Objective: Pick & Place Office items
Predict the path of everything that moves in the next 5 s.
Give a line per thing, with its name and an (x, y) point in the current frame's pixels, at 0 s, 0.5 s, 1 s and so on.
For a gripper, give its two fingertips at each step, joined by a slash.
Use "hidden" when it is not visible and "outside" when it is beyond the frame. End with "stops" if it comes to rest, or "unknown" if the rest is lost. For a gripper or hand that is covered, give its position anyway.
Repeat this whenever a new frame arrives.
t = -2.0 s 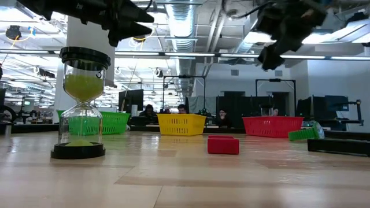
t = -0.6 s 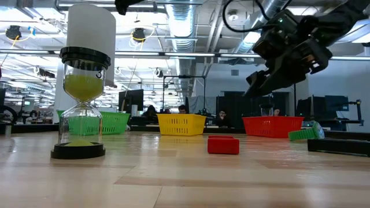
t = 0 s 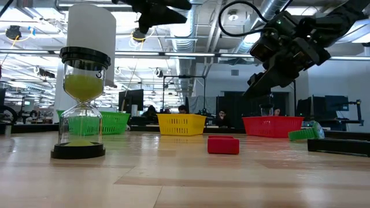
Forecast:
red stapler: (223, 145) (223, 145) (223, 145) (219, 145) (212, 145) (180, 142) stops
robot's left gripper: (187, 20)/(191, 8) (203, 7)/outside (201, 3)/outside (201, 5)/outside (201, 6)/outside (201, 6)/outside (180, 41)/(178, 33) (182, 74)/(177, 70) (190, 117)/(169, 118) (191, 143)/(169, 148) (186, 142)/(174, 145)
robot's right gripper: (253, 89)/(243, 98) (263, 83)/(249, 92) (255, 80)/(254, 81) (238, 136)/(238, 136) (236, 152)/(236, 152) (195, 144)/(195, 144) (201, 132)/(201, 132) (240, 76)/(240, 76) (249, 74)/(249, 74) stops

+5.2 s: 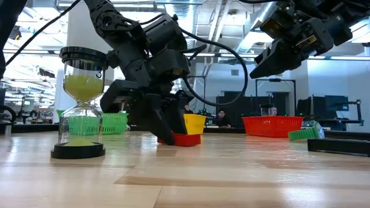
red stapler: (179, 139) (148, 100) (105, 105) hidden hidden hidden hidden hidden hidden hidden hidden
robot's left gripper: (185, 140)/(173, 143) (150, 93)/(147, 94) (98, 102)/(101, 102) (91, 117)/(95, 118) (112, 97)/(116, 94) (119, 75)/(116, 69) (87, 91)/(75, 88) outside outside outside outside

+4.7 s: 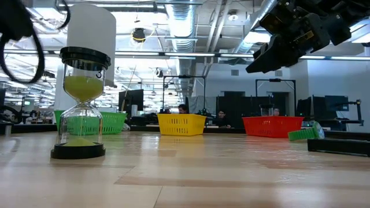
hourglass with yellow sand: (82, 103) (82, 103) (63, 101) (31, 97) (25, 96) stops
robot's left gripper: outside outside outside outside outside outside outside outside outside (11, 70)/(9, 69) (139, 51)/(139, 51)

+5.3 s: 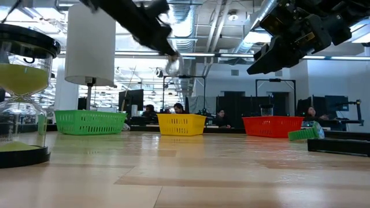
clear tape dispenser: (174, 64) (172, 98) hidden hidden hidden hidden hidden hidden hidden hidden hidden
robot's left gripper: (173, 55)/(174, 56) (172, 100)/(173, 100) (171, 97)/(175, 101) (171, 96)/(176, 101) (172, 95)/(177, 99) (174, 94)/(178, 98) (175, 93)/(180, 96) (187, 92)/(191, 94) (205, 85)/(207, 83) (213, 74)/(214, 71) (216, 67)/(218, 63)
robot's right gripper: (248, 72)/(248, 72) (248, 72)/(248, 72) (248, 72)/(248, 72) (248, 72)/(248, 72) (241, 71)/(240, 72) (251, 80)/(245, 84) (270, 104)/(265, 107) (274, 109)/(271, 111) (274, 107)/(271, 110) (284, 89)/(276, 97) (316, 74)/(300, 86)

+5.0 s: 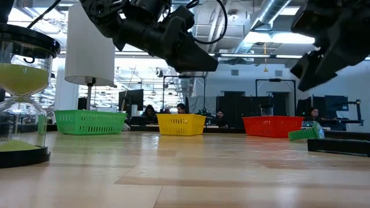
hourglass with yellow sand: (23, 96) (23, 96) (23, 96) (23, 96) (23, 96) (23, 97) (24, 97) (25, 97) (97, 85) (169, 74) (215, 88)
robot's left gripper: (216, 67)/(217, 64) (211, 7)/outside outside outside (92, 31)/outside (76, 43)/outside (78, 68)/(3, 28) (75, 70)/(12, 39) (108, 69)/(81, 47) (194, 42)/(195, 30) (224, 78)/(230, 71)
robot's right gripper: (318, 77)/(302, 89) (270, 53)/(249, 67) (220, 78)/(208, 88) (209, 78)/(199, 87) (215, 90)/(204, 96) (208, 80)/(199, 89) (208, 81)/(199, 89) (208, 81)/(199, 89) (220, 83)/(209, 90) (284, 50)/(271, 59) (281, 58)/(272, 65)

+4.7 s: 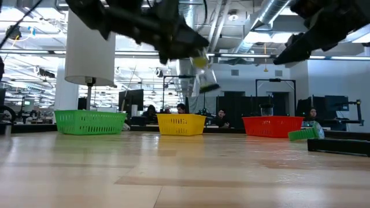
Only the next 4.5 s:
hourglass with yellow sand: (202, 68) (227, 104) (228, 116) stops
robot's left gripper: (205, 54)/(209, 44) (229, 91)/(236, 86) (225, 104)/(234, 98) (222, 69)/(230, 61) (191, 41)/(195, 30) (164, 39)/(165, 28) (152, 29)/(151, 17) stops
robot's right gripper: (285, 54)/(274, 62) (280, 59)/(272, 65) (277, 64)/(269, 70) (267, 83)/(261, 87) (258, 114)/(255, 112) (256, 100)/(253, 98) (251, 94)/(252, 94) (252, 110)/(252, 108) (239, 85)/(238, 87) (233, 75)/(236, 80)

